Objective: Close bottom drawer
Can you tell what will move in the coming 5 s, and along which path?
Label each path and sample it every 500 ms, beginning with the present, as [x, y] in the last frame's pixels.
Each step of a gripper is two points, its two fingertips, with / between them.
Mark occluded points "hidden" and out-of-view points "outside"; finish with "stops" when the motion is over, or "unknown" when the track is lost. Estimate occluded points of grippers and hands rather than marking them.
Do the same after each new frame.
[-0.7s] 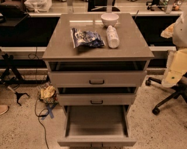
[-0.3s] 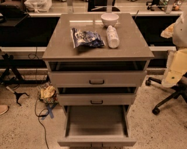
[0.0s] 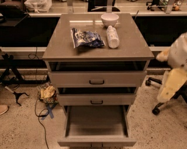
robot gripper with yellow fingers: [157, 58]/[161, 100] [145, 88]/[144, 121] [138, 102]/[136, 132] [139, 107]/[135, 135] [143, 121]/[133, 144] [140, 136]/[131, 148] outside outside outside outside [113, 148]/[113, 148]

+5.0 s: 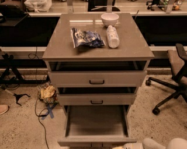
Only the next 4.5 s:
grey drawer with black handle: [97, 126] [97, 123] [97, 120] [97, 118] [96, 116] [96, 113] [96, 111] stops
robot gripper with yellow fingers: [113, 148]/[113, 148] [112, 144]/[112, 146] [111, 138]/[111, 140] [111, 131]/[111, 133] [111, 126]/[111, 129] [109, 120]/[108, 123] [106, 114]/[106, 116] [106, 112]/[106, 114] [110, 115]/[110, 117] [113, 118]/[112, 120]

